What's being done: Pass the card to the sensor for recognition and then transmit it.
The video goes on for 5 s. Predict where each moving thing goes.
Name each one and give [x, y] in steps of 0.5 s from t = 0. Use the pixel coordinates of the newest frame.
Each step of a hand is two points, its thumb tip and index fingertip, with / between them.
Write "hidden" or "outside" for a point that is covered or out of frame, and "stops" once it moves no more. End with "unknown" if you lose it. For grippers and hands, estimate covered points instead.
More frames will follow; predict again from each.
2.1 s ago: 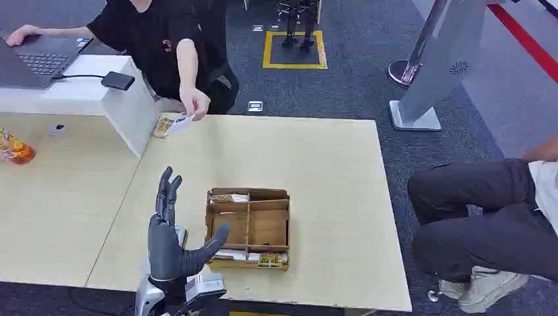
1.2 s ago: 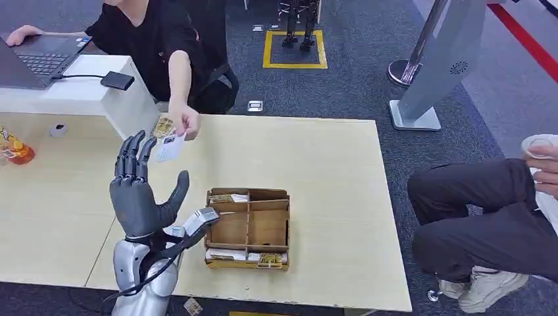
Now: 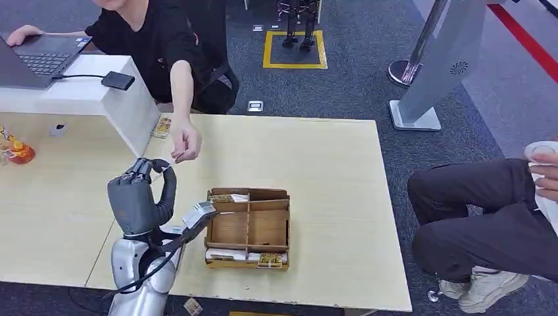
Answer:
white ID card: [164, 168] [159, 172] [185, 196] [180, 202] [178, 223] [179, 227] [180, 230] [176, 231] [172, 232] [168, 232] [163, 239]
robot hand: [167, 168]/[164, 163] [154, 174]/[149, 169] [179, 196]/[171, 190] [173, 202]/[167, 196] [173, 223]/[167, 215] [176, 225]/[171, 216] [179, 227]/[175, 218] [175, 227]/[171, 219] [171, 228]/[168, 219] [167, 228]/[164, 219] [163, 233]/[160, 225]
human hand on the right: [175, 155]/[179, 160] [179, 148]/[176, 154] [201, 143]/[212, 155] [201, 141]/[210, 153] [201, 141]/[209, 153] [197, 149]/[203, 157] [194, 157]/[197, 161] [191, 157]/[194, 161] [188, 157]/[190, 161] stops
human hand on the left: [18, 42]/[8, 44] [18, 42]/[8, 44] [18, 42]/[7, 44] [18, 42]/[7, 44] [18, 42]/[7, 44] [18, 42]/[7, 44] [18, 42]/[8, 44] [22, 41]/[12, 43] [26, 41]/[16, 42] stops
bystander's hand: [533, 156]/[529, 168] outside outside outside outside outside [553, 210]/[535, 211] outside outside outside outside

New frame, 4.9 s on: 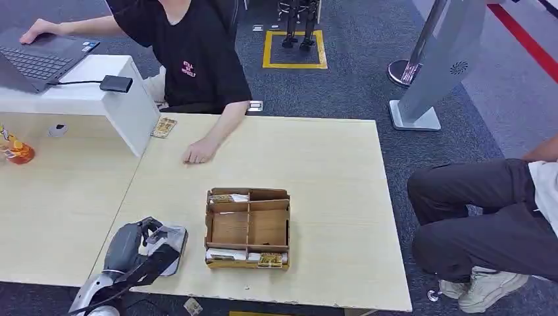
white ID card: [164, 238] [160, 240] [163, 242] [162, 245] [164, 246] [165, 246] [172, 243] [177, 243] [182, 237] [183, 206] [181, 198]
robot hand: [163, 232]/[160, 224] [162, 234]/[160, 225] [166, 236]/[163, 228] [166, 239]/[164, 231] [170, 241]/[167, 232] [172, 242]/[169, 233] [177, 240]/[175, 232] [181, 238]/[178, 230] [184, 232]/[182, 224] [185, 200]/[180, 192] [181, 193]/[178, 185]
bystander's hand: outside outside outside outside outside [556, 230]/[544, 239] [545, 223]/[526, 236] [546, 220]/[526, 232] [549, 198]/[529, 209] [539, 193]/[511, 207] [541, 175]/[508, 184]

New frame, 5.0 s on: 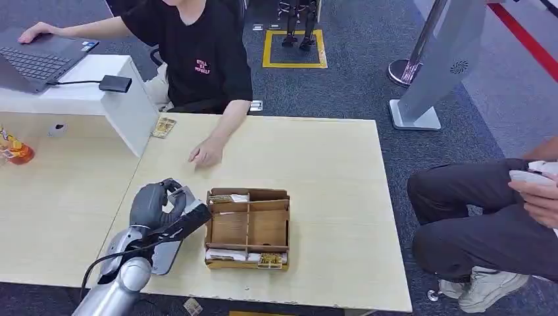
white ID card: [181, 198] [191, 180] [190, 167] [191, 146] [189, 144] [189, 146] [179, 137] [157, 138] [166, 137] hidden hidden
robot hand: [181, 193]/[178, 185] [190, 177]/[186, 170] [190, 166]/[185, 159] [192, 144]/[187, 137] [191, 143]/[186, 136] [196, 152]/[187, 144] [184, 169]/[171, 158] [131, 192]/[141, 150] [193, 254]/[175, 205] [217, 263]/[217, 242] [226, 270]/[236, 250]
human hand on the right: [190, 159]/[194, 166] [197, 156]/[201, 162] [194, 153]/[197, 159] [201, 147]/[203, 153] [195, 141]/[197, 148] [193, 141]/[195, 147] [182, 132]/[180, 139] [157, 132]/[158, 141] [162, 131]/[162, 141] [159, 137]/[162, 145] [155, 138]/[157, 147]
bystander's hand: [541, 175]/[508, 184] [528, 158]/[494, 168] [497, 146]/[465, 155] [476, 148]/[447, 159] [475, 155]/[443, 167] [524, 149]/[491, 161] outside outside outside outside outside

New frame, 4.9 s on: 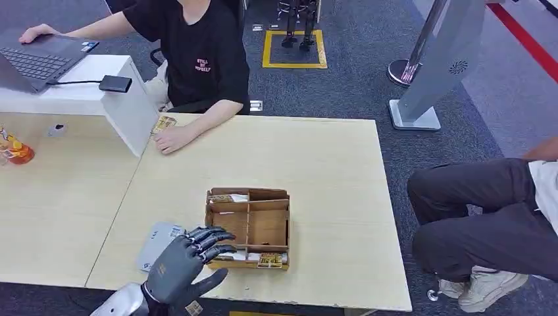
yellow patterned card: [221, 258] [221, 258] [221, 258] [221, 258] [221, 258] [221, 258] [220, 259] [215, 261] [211, 261] [208, 251] [206, 210]
folded white tissue: [227, 254] [227, 254] [227, 254] [227, 254] [227, 254] [227, 254] [227, 254] [226, 256] [225, 257] [231, 249] [239, 260]
robot hand: [225, 271]/[235, 250] [229, 269]/[241, 252] [229, 270]/[244, 248] [224, 264]/[242, 239] [222, 262]/[237, 241] [217, 261]/[230, 243] [210, 264]/[220, 250] [202, 263]/[209, 255] [199, 259]/[204, 253] [201, 245]/[209, 238] [187, 209]/[195, 199]

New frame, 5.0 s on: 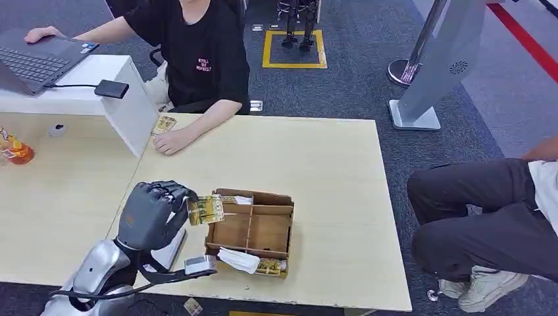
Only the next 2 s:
yellow patterned card: [206, 210] [201, 179] [184, 160] [168, 141] [154, 126]
robot hand: [187, 209]/[195, 199] [180, 181]/[187, 171] [164, 164]/[170, 155] [149, 146]/[153, 139] [137, 133]/[139, 126]
human hand on the right: [153, 141]/[156, 148] [187, 126]/[185, 133] [178, 124]/[177, 132] [168, 123]/[169, 131] [160, 122]/[162, 131]

